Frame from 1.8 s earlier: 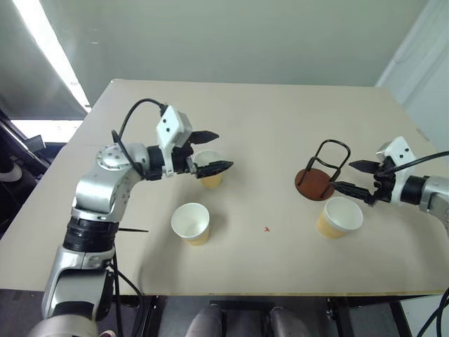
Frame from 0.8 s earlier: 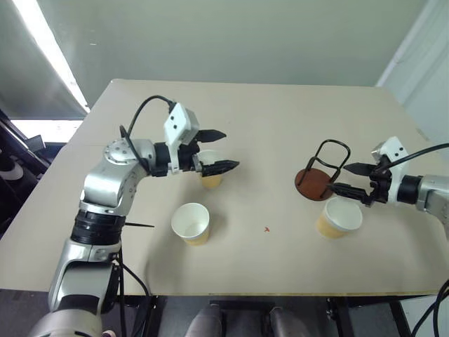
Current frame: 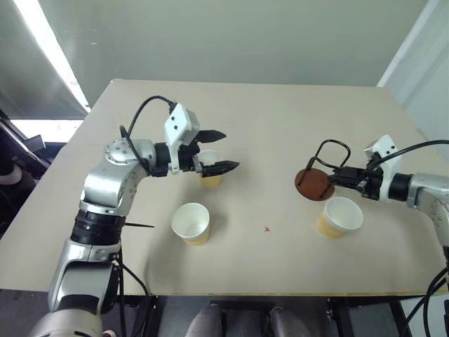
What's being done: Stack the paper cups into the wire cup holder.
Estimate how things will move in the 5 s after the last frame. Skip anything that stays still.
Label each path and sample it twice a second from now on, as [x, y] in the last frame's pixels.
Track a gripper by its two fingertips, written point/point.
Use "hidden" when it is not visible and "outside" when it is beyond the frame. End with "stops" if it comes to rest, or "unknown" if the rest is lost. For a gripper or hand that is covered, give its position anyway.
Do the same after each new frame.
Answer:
black wire cup holder with brown base: [321, 173] [296, 179] [275, 188] [270, 199] stops
yellow paper cup: [340, 218] [340, 218] [340, 218] [340, 218] [340, 218] [340, 218] [340, 218] [340, 217] [338, 189] [315, 164] [294, 169]
left gripper: [227, 136]/[240, 164] [223, 151]/[232, 180] [221, 164]/[225, 194] [218, 168]/[221, 199] [220, 166]/[223, 196] [226, 167]/[228, 199] [232, 168]/[232, 202] [232, 166]/[231, 201] [229, 164]/[230, 197] [229, 158]/[231, 192] [229, 155]/[232, 189]
right gripper: [331, 175]/[328, 178] [308, 179]/[305, 183] [287, 186]/[286, 190] [281, 199]/[281, 204] [291, 190]/[290, 210] [309, 200]/[308, 228] [328, 209]/[326, 237] [330, 210]/[326, 231] [328, 192]/[324, 201] [307, 176]/[303, 181] [287, 167]/[284, 178]

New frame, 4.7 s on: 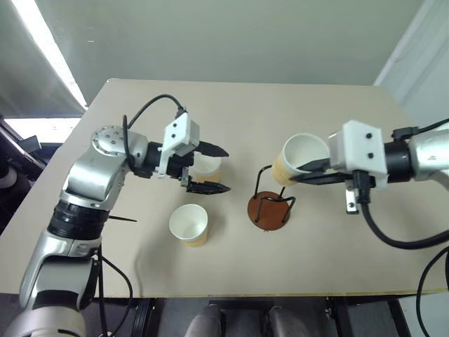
yellow paper cup: [300, 159] [290, 175] [280, 191] [276, 197] stops
yellow paper cup: [208, 168] [208, 168] [208, 168] [208, 168] [208, 168] [208, 168] [208, 167] [208, 165] [224, 152] [251, 131] [272, 147]
left gripper: [229, 155]/[232, 189] [229, 155]/[232, 189] [229, 155]/[232, 188] [214, 140]/[218, 173] [205, 139]/[205, 171] [207, 150]/[203, 180] [209, 162]/[207, 179] [211, 173]/[210, 178] [226, 164]/[227, 168] [250, 146]/[253, 151] [268, 161]/[271, 166]
right gripper: [293, 173]/[289, 179] [284, 162]/[281, 177] [276, 151]/[273, 175] [291, 127]/[283, 152] [299, 133]/[293, 157] [303, 139]/[299, 164] [307, 141]/[303, 166] [311, 142]/[307, 168] [315, 154]/[313, 181] [321, 167]/[322, 193] [331, 169]/[331, 195]

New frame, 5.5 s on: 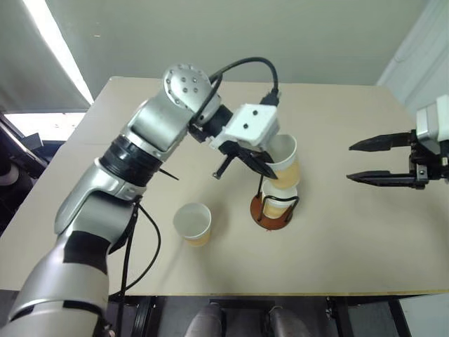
yellow paper cup: [281, 160] [279, 172] [279, 174] [283, 193] stops
left gripper: [276, 174]/[278, 179] [274, 183]/[276, 188] [274, 185]/[275, 190] [285, 170]/[265, 198] [247, 142]/[233, 178] [229, 152]/[218, 189] [227, 173]/[216, 208] [217, 178]/[209, 211] [213, 185]/[205, 217] [209, 192]/[202, 217] [212, 206]/[210, 213]
right gripper: [349, 148]/[346, 176] [347, 153]/[345, 180] [348, 154]/[345, 181] [347, 154]/[345, 182] [345, 157]/[343, 184] [342, 162]/[344, 189] [339, 167]/[344, 194] [339, 165]/[344, 191] [338, 164]/[343, 191] [333, 165]/[338, 191] [329, 163]/[332, 189]

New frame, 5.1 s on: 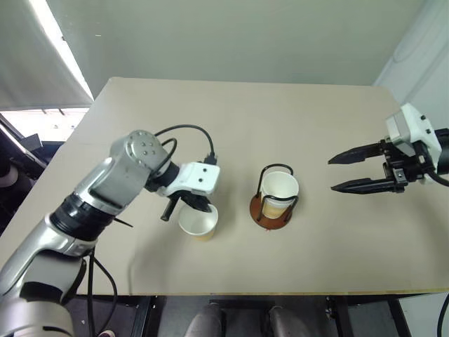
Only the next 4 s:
yellow paper cup: [199, 221] [219, 178] [244, 145] [276, 157] [282, 167] [283, 173] [285, 183] [287, 189] [285, 188]
left gripper: [213, 209]/[211, 212] [231, 162]/[232, 166] [256, 128]/[256, 132] [289, 140]/[289, 145] [297, 152]/[296, 157] [297, 156]/[296, 161] [300, 160]/[296, 171] [289, 134]/[283, 164] [231, 108]/[247, 130]
right gripper: [328, 162]/[330, 188] [328, 154]/[330, 180] [330, 167]/[331, 191] [333, 176]/[335, 200] [343, 166]/[342, 192] [358, 145]/[355, 173] [363, 144]/[360, 174] [364, 142]/[359, 169] [358, 135]/[347, 150]

